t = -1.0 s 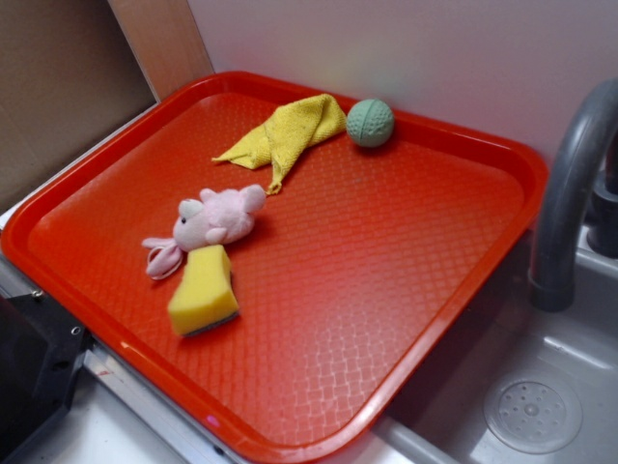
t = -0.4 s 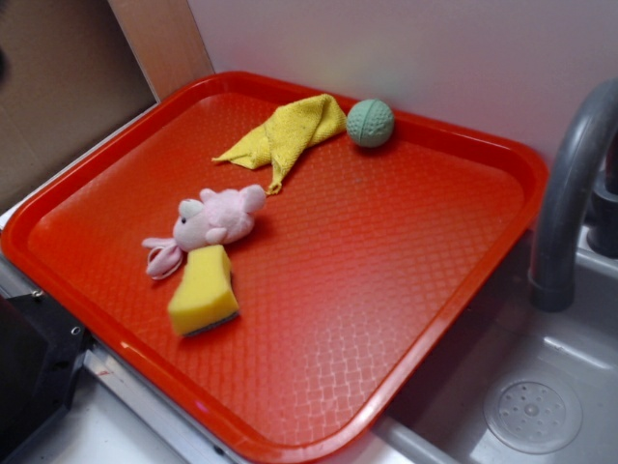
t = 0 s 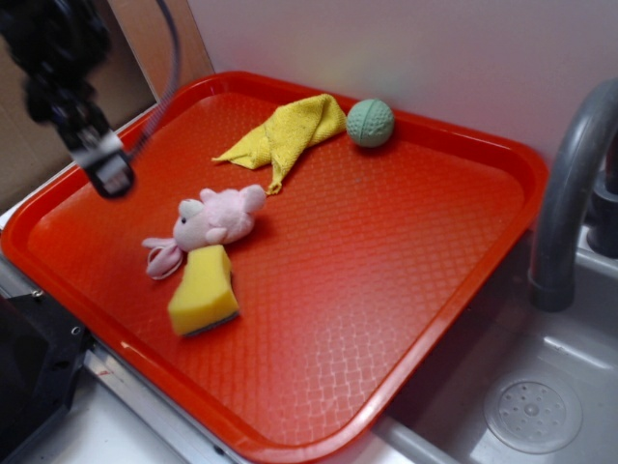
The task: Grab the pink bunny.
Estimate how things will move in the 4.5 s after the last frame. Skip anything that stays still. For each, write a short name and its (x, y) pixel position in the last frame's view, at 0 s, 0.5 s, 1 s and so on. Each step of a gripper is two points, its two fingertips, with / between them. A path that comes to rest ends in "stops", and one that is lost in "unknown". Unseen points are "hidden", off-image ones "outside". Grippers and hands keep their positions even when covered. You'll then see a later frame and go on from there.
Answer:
pink plush bunny: (210, 223) (210, 223) (210, 223) (239, 207) (244, 207) (244, 207) (245, 209) (244, 210) (240, 207) (190, 148)
black robot gripper: (118, 192)/(43, 117) (153, 222)/(88, 154) (174, 234)/(111, 171) (192, 242)/(171, 215) (152, 160)/(132, 140) (155, 85)/(104, 50) (212, 164)/(159, 114) (258, 229)/(208, 171) (260, 240)/(232, 200) (217, 168)/(189, 134)

